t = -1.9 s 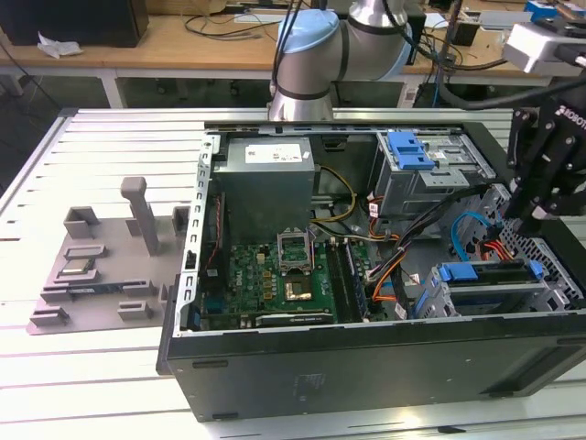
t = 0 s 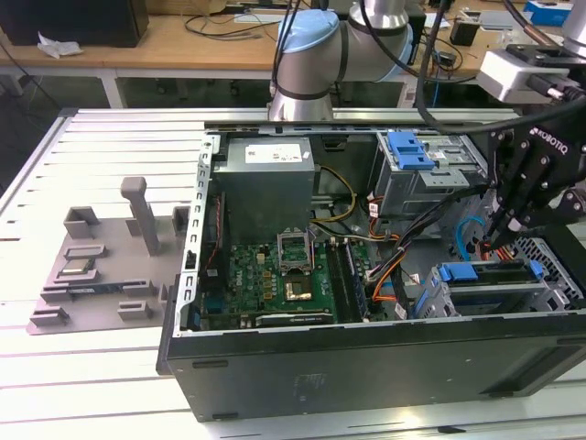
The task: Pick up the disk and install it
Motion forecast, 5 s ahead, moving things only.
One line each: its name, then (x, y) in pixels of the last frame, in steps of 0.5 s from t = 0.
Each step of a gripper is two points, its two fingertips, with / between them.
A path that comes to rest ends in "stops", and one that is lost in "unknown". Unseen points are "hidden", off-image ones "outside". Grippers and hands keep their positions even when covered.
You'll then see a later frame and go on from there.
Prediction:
gripper: (495, 236)/(498, 240) (497, 249)/(500, 253) (497, 255)/(500, 259) (501, 263)/(504, 267) (501, 267)/(504, 271) (499, 266)/(502, 270) (496, 263)/(499, 267) (496, 262)/(499, 266) stops

